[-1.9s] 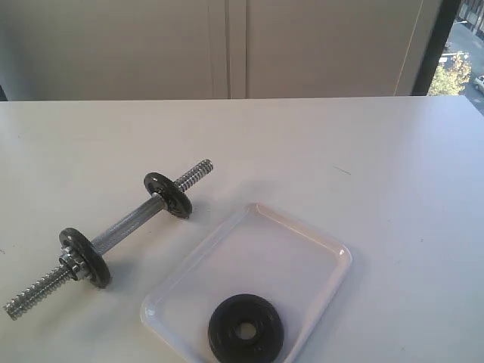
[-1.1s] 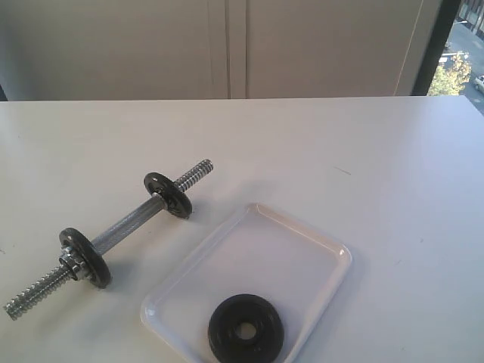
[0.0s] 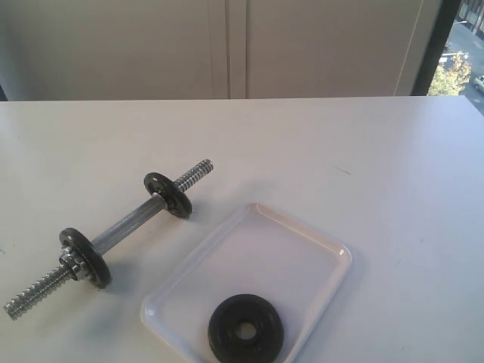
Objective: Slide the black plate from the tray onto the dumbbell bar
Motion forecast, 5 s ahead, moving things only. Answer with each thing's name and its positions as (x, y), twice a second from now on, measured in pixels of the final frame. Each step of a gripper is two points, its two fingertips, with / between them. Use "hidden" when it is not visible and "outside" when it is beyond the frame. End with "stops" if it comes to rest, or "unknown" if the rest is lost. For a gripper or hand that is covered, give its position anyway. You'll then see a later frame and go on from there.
chrome dumbbell bar with plates: (115, 234) (115, 234) (115, 234) (115, 234) (115, 234) (115, 234) (115, 234) (107, 237) (103, 237) stops
robot's left gripper: outside outside (111, 164)/(113, 165) (130, 194)/(142, 203) (137, 194)/(159, 209) (137, 203)/(162, 220) (142, 206)/(167, 223) (147, 213)/(162, 223) (136, 213)/(150, 224) stops
robot's right gripper: outside outside outside outside outside outside outside outside (482, 247)/(482, 247) (269, 257)/(287, 241) (232, 319)/(276, 257)

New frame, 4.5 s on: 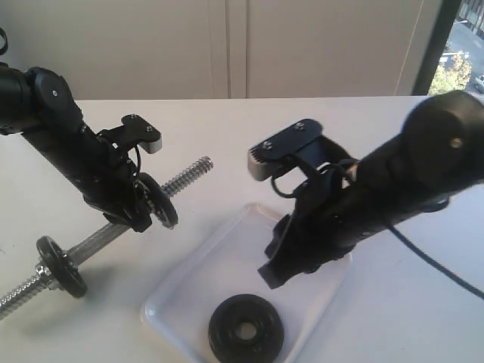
black weight plate: (246, 330) (246, 330) (246, 330) (246, 330) (247, 330) (254, 325) (276, 311) (277, 209) (273, 173) (247, 150) (226, 163)
robot's left gripper: (136, 213)/(150, 225) (136, 213)/(150, 225) (136, 213)/(150, 225) (136, 213)/(150, 225) (136, 213)/(150, 225) (136, 213)/(150, 225) (136, 213)/(150, 225) (136, 213)/(150, 225) (141, 217)/(153, 230) (146, 219)/(158, 232) (148, 219)/(159, 232)
robot's right gripper: (269, 257)/(287, 241) (232, 319)/(276, 257) (220, 351)/(259, 275) outside/(265, 292) outside/(262, 294) (236, 361)/(276, 297) (251, 339)/(289, 276) (251, 218)/(288, 191) (253, 168)/(279, 173) (231, 142)/(255, 155) (210, 154)/(234, 167)

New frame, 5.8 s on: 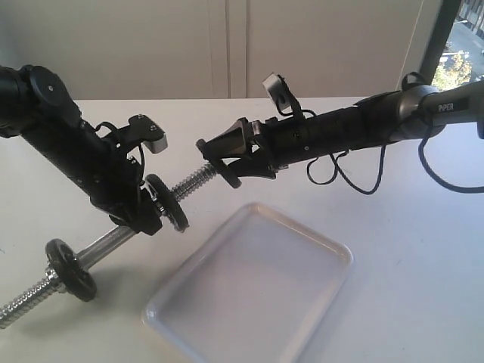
black weight plate: (219, 163) (212, 152) (192, 164) (176, 175) (175, 178) (180, 182) (186, 185) (187, 192) (187, 206) stops
chrome dumbbell bar with plates: (111, 240) (116, 233) (120, 230) (121, 227) (119, 228) (122, 229) (125, 231) (122, 235) (117, 241) stops
robot's left gripper: (150, 217)/(162, 229) (151, 211)/(163, 223) (158, 200)/(172, 210) (154, 200)/(167, 211) (153, 201)/(166, 212) (157, 202)/(170, 213) (160, 203)/(173, 215) (159, 207)/(172, 218) (159, 220)/(172, 231) (159, 220)/(172, 231) (164, 201)/(180, 212)
robot's right gripper: (202, 154)/(225, 170) (194, 141)/(218, 162) (180, 141)/(204, 165) (150, 162)/(180, 182) (147, 164)/(178, 184) (151, 163)/(182, 183) (163, 135)/(188, 161) (213, 123)/(234, 148) (243, 136)/(243, 136) (244, 141)/(244, 141) (244, 144)/(244, 144)

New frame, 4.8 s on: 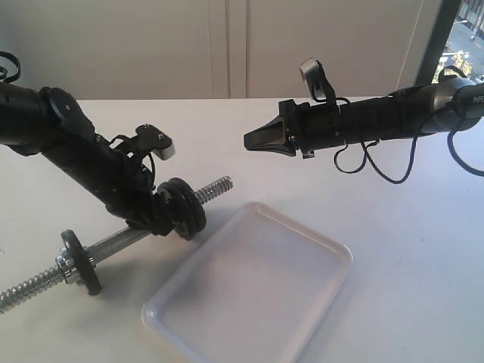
black weight plate: (188, 205) (185, 199) (183, 194) (182, 189) (184, 191) (185, 193) (179, 186) (166, 170) (174, 177) (191, 196) (196, 200)
chrome dumbbell bar with plates: (118, 240) (115, 234) (113, 228) (111, 224) (112, 226) (113, 227) (109, 217) (99, 196) (104, 206) (117, 231) (122, 235)
robot's left gripper: (159, 218)/(173, 230) (164, 199)/(181, 210) (154, 198)/(170, 212) (142, 198)/(158, 213) (141, 216)/(156, 231) (138, 218)/(158, 236) (132, 193)/(156, 216) (106, 167)/(108, 168) (106, 192)/(108, 193) (106, 199)/(108, 200) (105, 208)/(107, 209)
robot's right gripper: (244, 144)/(244, 144) (244, 144)/(244, 144) (245, 145)/(245, 145) (245, 145)/(245, 145) (245, 147)/(245, 147) (245, 147)/(245, 147) (245, 147)/(245, 147) (246, 150)/(246, 150) (246, 151)/(246, 151) (270, 111)/(270, 111) (325, 109)/(325, 109)

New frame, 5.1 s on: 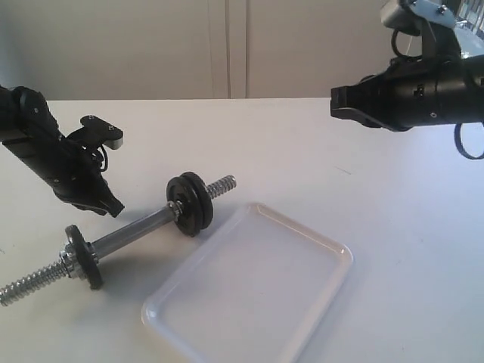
black weight plate: (197, 200) (187, 189) (178, 178) (175, 174) stops
chrome dumbbell bar with plates: (123, 236) (116, 225) (109, 213) (107, 209) stops
robot's left gripper: (105, 208)/(107, 209) (107, 209)/(109, 210) (108, 205)/(110, 206) (108, 207)/(110, 208) (109, 203)/(111, 204) (108, 187)/(110, 188) (73, 107)/(75, 108) outside outside outside outside
robot's right gripper: (332, 109)/(332, 109) (363, 73)/(364, 73) (389, 55)/(389, 55) (385, 58)/(385, 58) (385, 58)/(385, 58) (385, 58)/(385, 58) (401, 28)/(401, 28) (482, 70)/(482, 70) outside outside outside

